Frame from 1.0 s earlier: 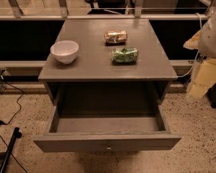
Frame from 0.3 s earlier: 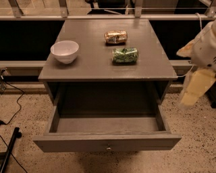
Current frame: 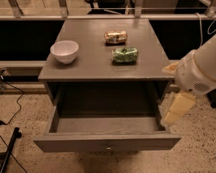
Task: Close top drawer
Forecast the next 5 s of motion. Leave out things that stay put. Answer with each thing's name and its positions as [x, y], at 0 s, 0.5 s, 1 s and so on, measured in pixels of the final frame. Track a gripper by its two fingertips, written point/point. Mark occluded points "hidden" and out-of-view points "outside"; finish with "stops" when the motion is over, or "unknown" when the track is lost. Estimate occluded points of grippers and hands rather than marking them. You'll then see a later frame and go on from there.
gray wooden drawer: [107, 118] [107, 118] [107, 118] [107, 118] [107, 118] [107, 118] [107, 118] [107, 115] [107, 109] [107, 103] [107, 98]
robot gripper with yellow fingers: [163, 70]/[164, 124] [147, 98]/[147, 142] [138, 127]/[134, 142] [135, 138]/[135, 141] [136, 139]/[135, 142] [134, 145]/[134, 148] [133, 150]/[133, 153] [127, 145]/[127, 147] [121, 135]/[121, 138] [118, 126]/[118, 128] [115, 119]/[115, 121]

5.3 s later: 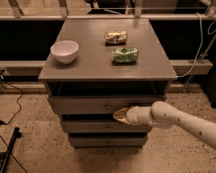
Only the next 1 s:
robot gripper with yellow fingers: [113, 115]/[113, 117] [112, 117]/[112, 119] [110, 122]/[110, 124]

